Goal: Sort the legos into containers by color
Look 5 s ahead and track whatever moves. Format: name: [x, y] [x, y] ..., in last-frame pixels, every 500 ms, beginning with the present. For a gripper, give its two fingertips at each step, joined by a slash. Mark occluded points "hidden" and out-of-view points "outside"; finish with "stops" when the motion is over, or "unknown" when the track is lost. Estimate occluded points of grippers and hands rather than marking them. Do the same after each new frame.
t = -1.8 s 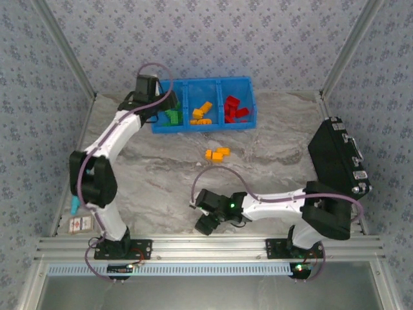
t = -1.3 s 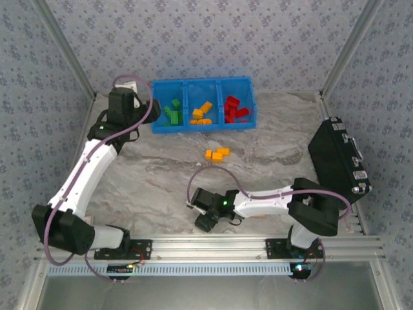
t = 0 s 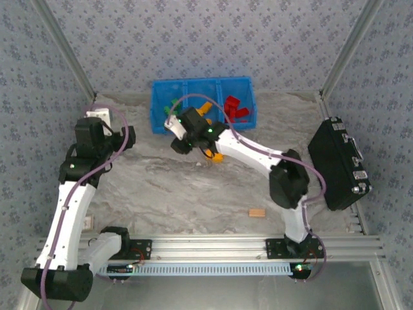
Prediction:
robot's left gripper: [103, 133]/[128, 129] [101, 140]/[127, 137] [94, 133]/[122, 131] [93, 132]/[120, 129] [141, 146]/[162, 146] [180, 154]/[198, 154] [199, 149]/[214, 149] [203, 151]/[214, 151] [203, 155]/[211, 155] [204, 155]/[208, 155] [203, 140]/[208, 140]
robot's right gripper: [175, 145]/[180, 140] [166, 123]/[170, 119] [166, 119]/[174, 112] [173, 125]/[184, 115] [201, 133]/[215, 123] [236, 152]/[252, 146] [247, 165]/[264, 162] [250, 164]/[267, 162] stops

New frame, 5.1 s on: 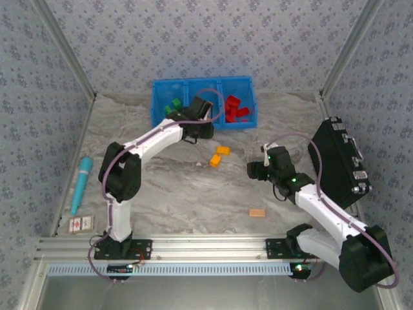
robot's left gripper: [204, 132]/[209, 132] [195, 102]/[199, 102] [197, 102]/[202, 102] [196, 105]/[206, 106] [195, 98]/[208, 99] [164, 93]/[182, 96] [125, 131]/[146, 133] [125, 141]/[146, 143] [121, 151]/[142, 152] [119, 162]/[140, 164] [118, 162]/[140, 165]
robot's right gripper: [251, 165]/[268, 164] [248, 173]/[265, 172] [241, 177]/[257, 176] [229, 169]/[245, 166] [220, 162]/[236, 157] [210, 158]/[225, 154] [206, 163]/[220, 158] [210, 162]/[219, 159] [202, 144]/[211, 140] [195, 115]/[204, 112] [197, 116]/[208, 113]

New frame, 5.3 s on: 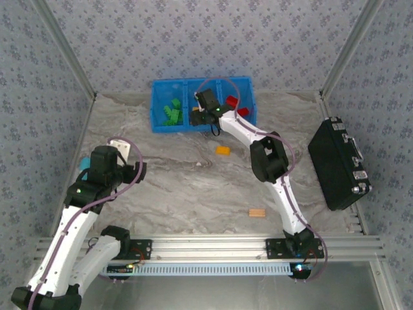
long yellow lego brick: [223, 150] [223, 150] hidden [223, 150] [222, 149] [221, 149] [220, 149] [209, 127] hidden hidden [198, 112]
robot's left gripper: [119, 161]/[141, 164] [120, 160]/[142, 164] [127, 165]/[149, 172] [127, 170]/[150, 179] [131, 168]/[154, 179] [133, 169]/[156, 179] [134, 168]/[157, 179] [129, 166]/[153, 177] stops
robot's right gripper: [196, 117]/[209, 114] [205, 129]/[216, 118] [221, 168]/[225, 152] [222, 162]/[226, 144] [221, 155]/[224, 138] [222, 157]/[223, 144] [223, 154]/[223, 149] [212, 136]/[213, 130] [199, 107]/[201, 102] [198, 109]/[201, 100] [198, 114]/[203, 100]

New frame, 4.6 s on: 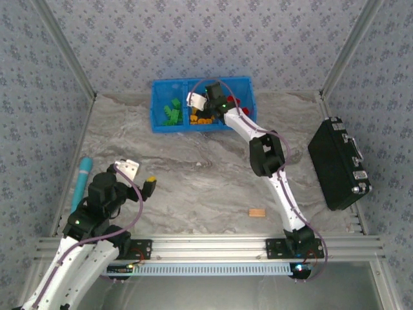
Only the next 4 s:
robot's left gripper: [128, 166]/[153, 177] [124, 165]/[149, 175] [121, 152]/[147, 160] [107, 132]/[134, 132] [113, 153]/[136, 151] [115, 148]/[137, 146] stops
robot's right gripper: [198, 110]/[201, 100] [199, 116]/[205, 98] [219, 116]/[233, 94] [264, 153]/[289, 142] [272, 153]/[298, 150] [273, 153]/[299, 151] [280, 151]/[302, 153] [272, 146]/[293, 145] [272, 150]/[293, 149]

